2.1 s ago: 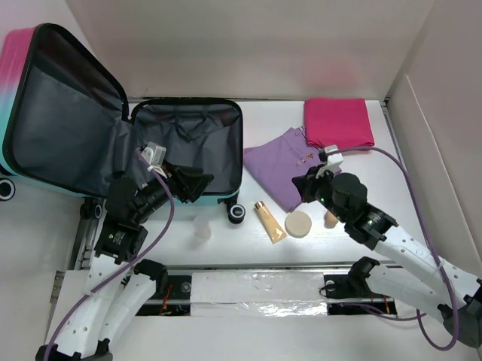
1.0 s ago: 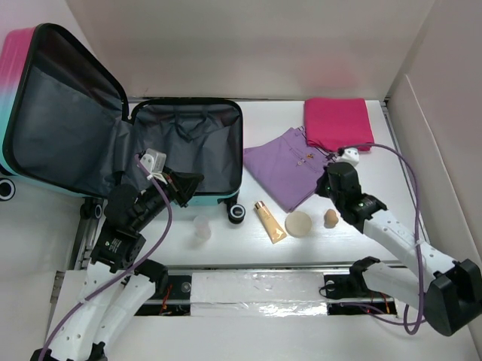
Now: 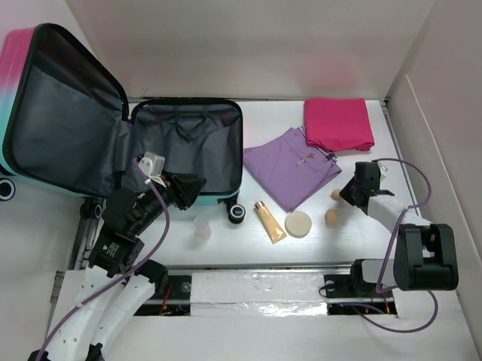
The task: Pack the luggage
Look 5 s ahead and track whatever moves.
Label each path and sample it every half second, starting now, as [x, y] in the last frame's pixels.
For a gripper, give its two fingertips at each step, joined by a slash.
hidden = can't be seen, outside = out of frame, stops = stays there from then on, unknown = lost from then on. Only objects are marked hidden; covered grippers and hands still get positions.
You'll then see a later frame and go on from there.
beige makeup sponge: [338, 196] [324, 170] [245, 163] [193, 177] [183, 177] [182, 177] [185, 178] [186, 178] hidden [187, 178] [187, 178]
beige makeup sponge: [331, 218] [331, 218] [331, 218] [331, 218] [331, 218] [326, 212] [304, 184] [188, 155] [151, 156] [156, 147] [156, 141]
robot's left gripper: [199, 174]/[206, 178] [199, 174]/[206, 178] [197, 174]/[204, 177] [197, 174]/[204, 177] [194, 175]/[201, 178] [195, 176]/[202, 180] [194, 176]/[202, 180] [187, 171]/[204, 176] [229, 169]/[231, 169] [260, 173]/[279, 171] [260, 190]/[279, 185]
robot's right gripper: [345, 194]/[345, 195] [329, 172]/[329, 172] [229, 128]/[244, 130] [317, 182]/[321, 185] [332, 201]/[348, 213] [329, 213]/[332, 215] [300, 180]/[302, 180] [211, 144]/[225, 148] [301, 155]/[301, 155] [333, 159]/[339, 161] [328, 167]/[334, 167]

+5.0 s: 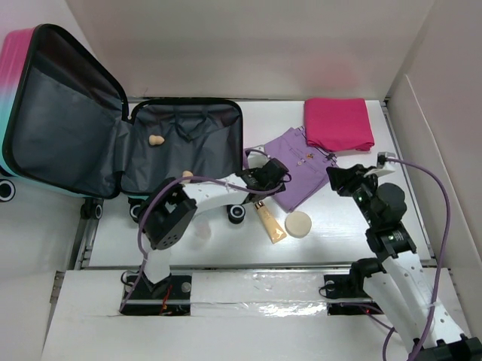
folded purple garment: [291, 167] [291, 167] [291, 165] [291, 168] [260, 155] [214, 145] [188, 153] stops
folded hot pink cloth: [338, 124] [338, 124] [338, 124] [338, 124] [338, 124] [338, 124] [338, 124] [338, 124] [339, 125] [339, 127] [334, 139]
robot's left gripper: [259, 190]/[278, 185] [261, 191]/[277, 182] [265, 182]/[270, 179] [266, 180]/[268, 179] [251, 131]/[254, 130] [177, 127]/[180, 127] [147, 156]/[165, 148] [178, 127]/[180, 126] [243, 150]/[245, 149] [250, 147]/[259, 145] [263, 151]/[282, 147]
robot's right gripper: [328, 167]/[334, 167] [332, 167]/[338, 168] [333, 169]/[340, 169] [332, 171]/[337, 171] [334, 170]/[339, 170] [333, 171]/[338, 171] [332, 170]/[336, 171] [323, 163]/[333, 166] [309, 127]/[321, 129] [316, 144]/[316, 144] [299, 174]/[318, 174]

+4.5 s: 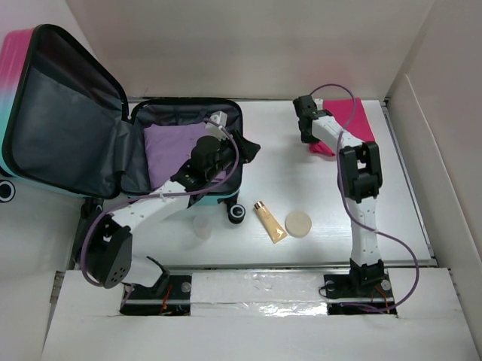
folded hot pink cloth: [339, 127] [334, 139] [328, 151] [329, 153] [304, 141] [239, 132] [191, 148] stops
robot's left gripper: [250, 147]/[259, 145] [263, 151]/[282, 147] [288, 162]/[309, 158] [297, 164]/[304, 162] [293, 145]/[297, 145] [203, 114]/[207, 113] [160, 152]/[164, 150] [156, 139]/[173, 131] [186, 155]/[188, 155] [165, 165]/[179, 167] [160, 167]/[174, 169]
robot's right gripper: [316, 144]/[316, 144] [299, 174]/[318, 174] [333, 167]/[339, 168] [322, 175]/[331, 174] [319, 176]/[326, 175] [315, 178]/[323, 178] [315, 179]/[323, 178] [304, 186]/[304, 186] [252, 211]/[267, 201] [188, 213]/[207, 197] [191, 226]/[208, 211]

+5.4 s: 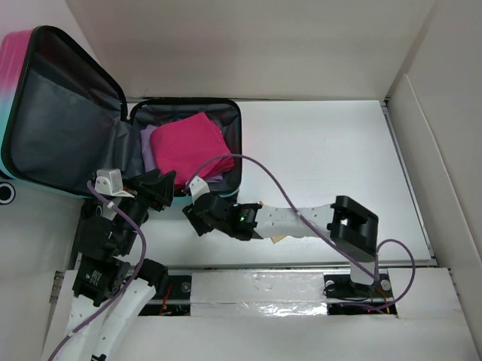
small translucent bottle: hidden [158, 168] [146, 174] [146, 174] [146, 174] [146, 174] [146, 174] [146, 174] [146, 174] [146, 174] hidden
beige cosmetic tube: [270, 223] [270, 223] [270, 223] [269, 218] [245, 194] [199, 176] [203, 179] stops
round beige powder puff: [298, 224] [298, 224] [298, 224] [298, 224] [298, 224] [298, 224] [298, 224] [298, 224] [293, 223] [285, 220] [235, 206]
robot's left gripper: [159, 168]/[174, 169] [149, 169]/[164, 169] [153, 169]/[168, 170] [156, 169]/[171, 170] [156, 169]/[171, 170] [155, 170]/[170, 171] [156, 170]/[171, 172] [156, 171]/[171, 173] [156, 171]/[171, 173] [155, 171]/[170, 173] [156, 167]/[171, 168]
robot's right gripper: [193, 219]/[204, 210] [161, 150]/[182, 141] [241, 198]/[258, 192] [257, 211]/[265, 207] [230, 166]/[241, 161] [250, 168]/[253, 167] [296, 216]/[316, 217] [301, 215]/[301, 215] [293, 210]/[307, 211] [290, 208]/[290, 208] [199, 121]/[216, 118]

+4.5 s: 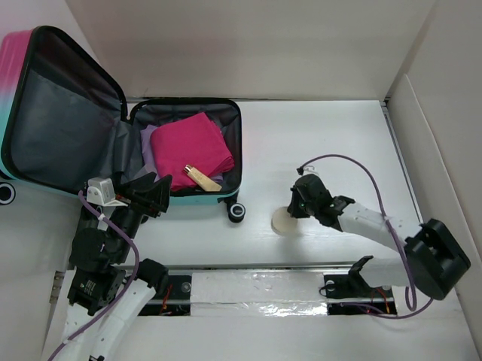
pink and teal suitcase: [113, 129] [113, 129] [113, 129] [113, 129] [113, 129] [117, 128] [136, 123] [163, 118] [183, 115] [197, 117] [203, 127]
folded purple garment: [184, 155] [184, 155] [184, 155] [184, 155] [184, 155] [185, 155] [189, 153] [202, 149] [212, 144] [215, 143] hidden
folded hot pink cloth: [191, 150] [191, 150] [191, 150] [191, 150] [191, 150] [192, 150] [197, 148] [210, 143] [220, 138] [223, 137] hidden
beige cosmetic tube: [203, 179] [203, 179] [203, 179] [203, 179] [203, 179] [203, 179] [208, 176] [223, 169] [232, 164] [233, 162] hidden
round beige powder puff: [285, 220] [235, 206] [185, 192] [142, 180] [142, 180] [142, 180] hidden hidden [171, 165] hidden hidden
robot's left gripper: [155, 171]/[170, 173] [156, 167]/[171, 168] [158, 160]/[162, 158] [123, 174]/[129, 167] [77, 201]/[92, 178] [52, 196]/[62, 177] [67, 168]/[69, 165] [124, 158]/[130, 155] [165, 148]/[174, 148] [214, 164]/[228, 171] [255, 187]/[253, 201]
robot's right gripper: [290, 208]/[290, 208] [199, 121]/[216, 118] [259, 170]/[259, 170] [276, 179]/[276, 179] [274, 181]/[277, 179] [272, 182]/[275, 180] [270, 183]/[274, 182] [271, 183]/[275, 182] [272, 182]/[281, 178] [279, 177]/[285, 175] [288, 173]/[289, 173]

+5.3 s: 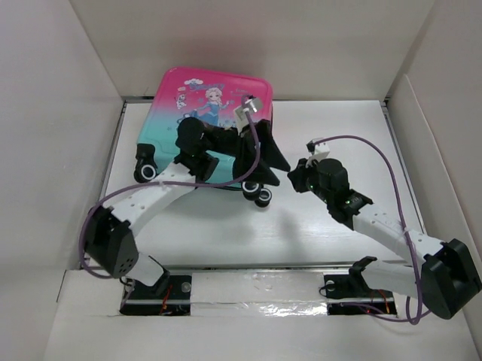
pink and teal suitcase: [206, 131] [206, 131] [206, 131] [210, 130] [219, 138] [224, 143] [224, 144] [224, 144] [221, 143] [226, 141] [234, 140]
robot's left gripper: [288, 167]/[279, 179] [171, 79]/[177, 74] [121, 130]/[126, 123] [142, 149]/[146, 143] [178, 187]/[182, 183] [175, 205]/[191, 195] [161, 155]/[170, 146] [126, 88]/[135, 74] [142, 143]/[149, 133] [150, 162]/[151, 160] [198, 190]/[200, 189]
robot's right gripper: [289, 173]/[290, 172] [293, 170]/[293, 170] [294, 171]/[294, 171] [275, 122]/[276, 123] [265, 100]/[272, 100] [260, 76]/[280, 74] [287, 117]/[287, 117] [295, 172]/[295, 172] [290, 155]/[290, 155] [281, 123]/[281, 123] [237, 108]/[238, 108]

